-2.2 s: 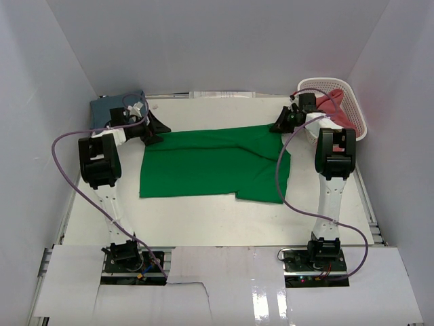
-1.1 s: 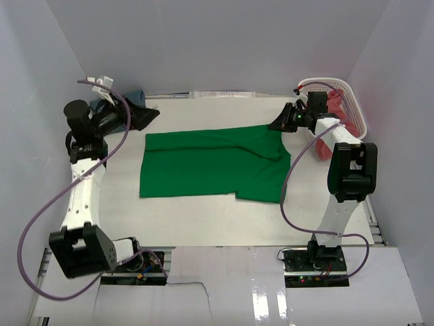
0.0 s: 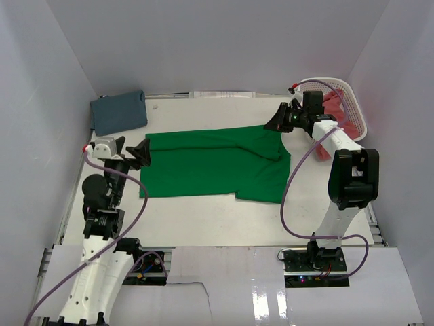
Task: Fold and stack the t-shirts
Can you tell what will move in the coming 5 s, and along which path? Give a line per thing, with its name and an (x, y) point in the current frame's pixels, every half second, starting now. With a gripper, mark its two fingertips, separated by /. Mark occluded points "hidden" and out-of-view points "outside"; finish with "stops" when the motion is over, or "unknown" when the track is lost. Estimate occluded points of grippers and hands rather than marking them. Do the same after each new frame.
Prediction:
robot's left gripper: (125, 136)/(148, 137) (127, 127)/(150, 122) (137, 119)/(160, 121) (155, 115)/(174, 117) (172, 120)/(190, 122) (192, 130)/(208, 135) (186, 135)/(202, 139) (178, 137)/(194, 141) (177, 141)/(193, 145) (176, 149)/(192, 152) (171, 148)/(188, 151)
robot's right gripper: (264, 127)/(265, 127) (264, 120)/(265, 120) (257, 115)/(262, 117) (237, 117)/(242, 118) (217, 134)/(220, 134) (209, 138)/(209, 138) stops

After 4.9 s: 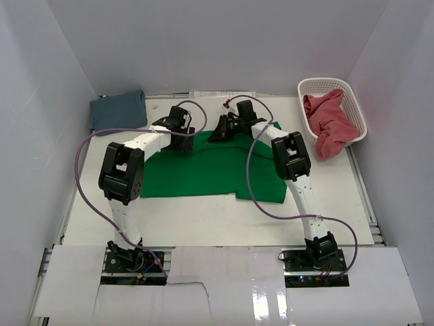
robot's left gripper: (170, 149)/(187, 151) (171, 155)/(188, 157) (167, 163)/(185, 162) (160, 153)/(180, 150) (157, 145)/(175, 140) (160, 147)/(177, 143) (161, 141)/(178, 137) (161, 136)/(178, 132) (171, 126)/(188, 123) (210, 122)/(225, 120) (214, 134)/(228, 130)
robot's right gripper: (208, 140)/(208, 140) (206, 141)/(206, 141) (205, 140)/(205, 140) (205, 140)/(205, 140) (205, 140)/(205, 140) (206, 140)/(206, 140) (210, 135)/(210, 135) (219, 129)/(219, 129) (234, 122)/(242, 124) (245, 131)/(254, 134) (244, 136)/(250, 139)

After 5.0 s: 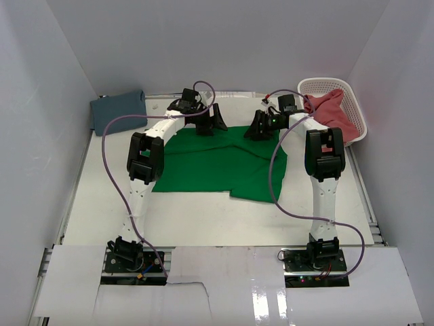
robot's right gripper: (244, 136)/(250, 139) (244, 137)/(248, 139) (243, 141)/(243, 141) (238, 147)/(238, 147) (231, 176)/(238, 180) (232, 154)/(239, 157) (241, 159)/(241, 159) (244, 163)/(244, 163) (243, 164)/(244, 164) (246, 160)/(257, 163) (246, 164)/(254, 167)

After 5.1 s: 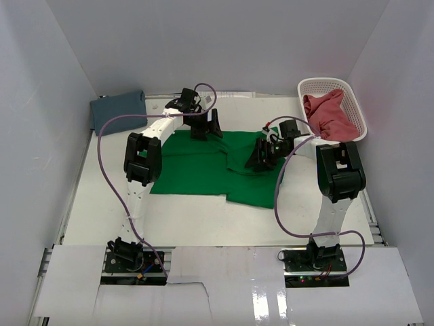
robot's left gripper: (208, 140)/(222, 137) (208, 140)/(222, 137) (207, 142)/(222, 139) (198, 135)/(213, 132) (186, 143)/(202, 138) (174, 147)/(190, 141) (172, 147)/(186, 139) (171, 133)/(186, 125) (178, 155)/(194, 149) (227, 168)/(242, 167) (240, 171)/(254, 170)
robot's right gripper: (245, 166)/(253, 170) (244, 167)/(251, 172) (253, 145)/(258, 147) (261, 140)/(261, 140) (273, 133)/(273, 133) (275, 132)/(275, 132) (279, 131)/(279, 131) (270, 121)/(280, 127) (270, 154)/(284, 161) (270, 186)/(284, 193) (268, 188)/(281, 195)

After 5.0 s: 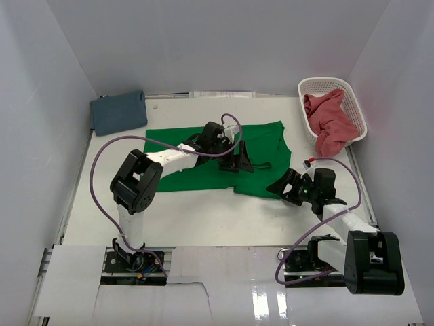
robot's left gripper: (240, 171)/(254, 170) (239, 171)/(253, 171) (206, 151)/(220, 146) (211, 159)/(225, 154) (211, 159)/(225, 154) (211, 159)/(224, 154) (208, 158)/(222, 153) (155, 141)/(169, 130) (146, 161)/(159, 147) (143, 165)/(155, 150) (142, 165)/(155, 150)
robot's right gripper: (267, 188)/(281, 195) (265, 185)/(276, 190) (264, 194)/(269, 198) (265, 199)/(265, 199) (263, 169)/(263, 169) (252, 132)/(259, 141) (258, 142)/(268, 146) (262, 157)/(271, 160) (262, 161)/(270, 164) (263, 157)/(270, 160) (264, 153)/(271, 156)

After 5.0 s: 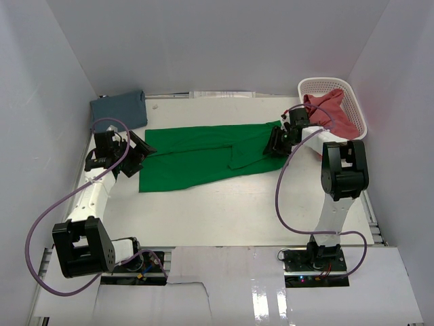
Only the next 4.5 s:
robot's left gripper: (142, 165)/(155, 150) (142, 165)/(155, 150) (142, 166)/(155, 152) (147, 176)/(158, 160) (140, 193)/(152, 175) (136, 197)/(148, 179) (134, 197)/(145, 180) (138, 194)/(144, 185) (143, 187)/(143, 187) (141, 183)/(141, 183)
robot's right gripper: (264, 153)/(271, 156) (264, 153)/(268, 155) (266, 154)/(266, 154) (267, 150)/(267, 150) (268, 140)/(268, 140) (267, 145)/(267, 145) (264, 151)/(264, 151) (264, 150)/(264, 150) (264, 149)/(264, 149) (265, 143)/(265, 143)

